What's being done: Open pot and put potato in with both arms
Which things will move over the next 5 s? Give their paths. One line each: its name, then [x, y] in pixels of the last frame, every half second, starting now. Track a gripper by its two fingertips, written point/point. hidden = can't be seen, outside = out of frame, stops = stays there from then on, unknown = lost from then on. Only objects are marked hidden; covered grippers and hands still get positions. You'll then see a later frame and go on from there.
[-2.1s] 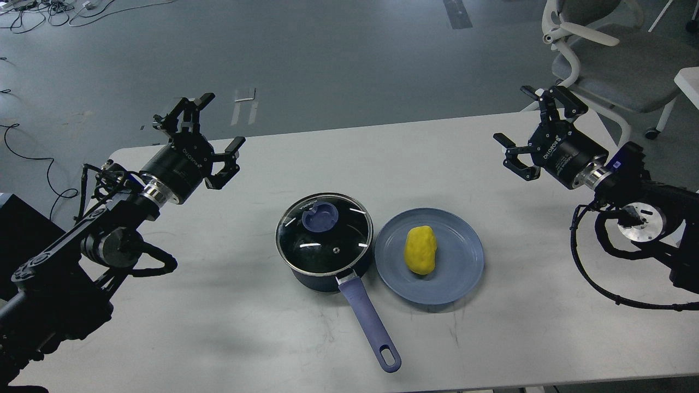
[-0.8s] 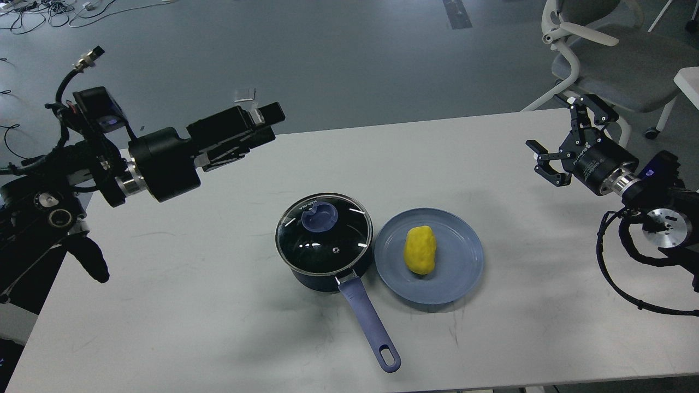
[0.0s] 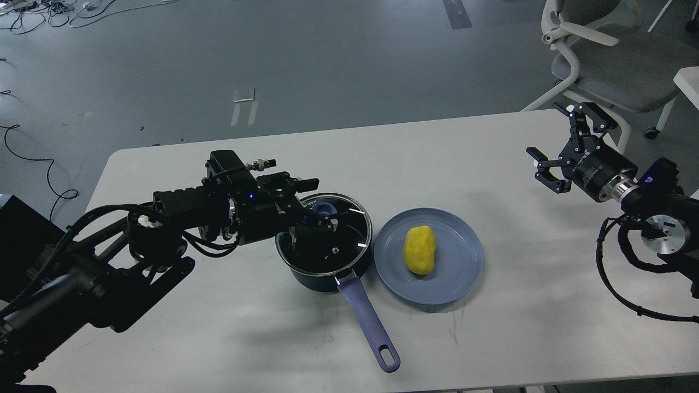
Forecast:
glass lid with blue knob: [324, 234] [324, 234] [324, 234] [282, 227] [224, 219] [199, 244] [199, 268] stops
robot's left gripper: [349, 216]/[323, 185] [346, 224]/[320, 195] [345, 227]/[324, 204] [340, 216]/[331, 206] [245, 195]/[235, 185] [202, 241]/[191, 234] [212, 261]/[189, 248] [211, 255]/[179, 238] [190, 96]/[190, 127] [188, 82]/[216, 124] [193, 79]/[220, 121]
robot's right gripper: [559, 103]/[533, 144] [561, 103]/[534, 145] [561, 104]/[534, 145] [558, 106]/[531, 147] [558, 107]/[531, 148] [555, 108]/[529, 149] [554, 112]/[529, 153] [554, 111]/[528, 152] [554, 107]/[527, 148] [511, 117]/[503, 158] [469, 171]/[500, 175]

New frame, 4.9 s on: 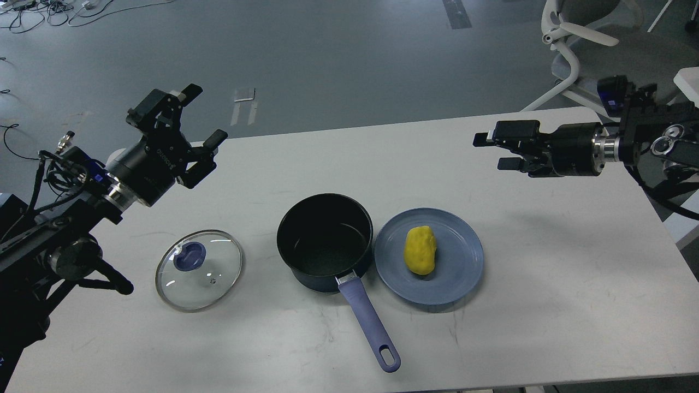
robot's right gripper: [472, 146]/[498, 163] [462, 224]/[492, 201] [425, 240]/[453, 214] [415, 253]/[443, 228] [407, 256]/[436, 231] [408, 254]/[438, 231] [412, 251]/[442, 228] [407, 248]/[439, 227] [410, 250]/[441, 231] [413, 251]/[437, 237] [417, 247]/[427, 240]

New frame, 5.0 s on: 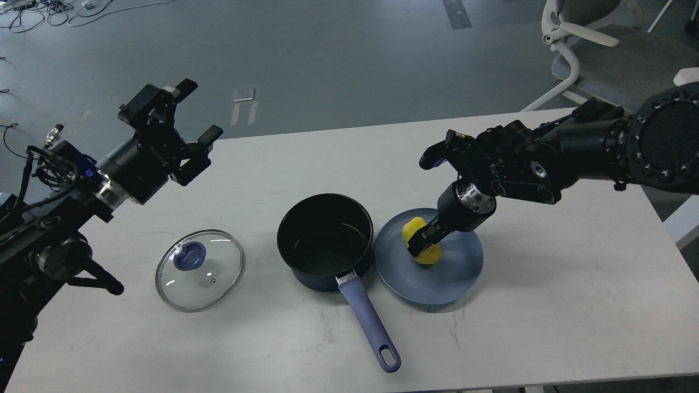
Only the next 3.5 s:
yellow potato: [422, 240] [397, 198] [368, 197] [357, 208] [348, 220] [326, 249] [324, 259] [332, 258]
robot's left gripper: [187, 76]/[214, 119] [180, 68]/[210, 111] [177, 66]/[207, 109] [175, 66]/[206, 109] [175, 66]/[205, 109] [173, 66]/[203, 109] [178, 66]/[208, 109] [192, 81]/[222, 122]
robot's right gripper: [417, 248]/[428, 241] [392, 208]/[404, 200] [361, 204]/[374, 197] [350, 213]/[366, 208] [339, 223]/[369, 215] [336, 218]/[370, 210] [338, 142]/[369, 156] [492, 48]/[474, 94]

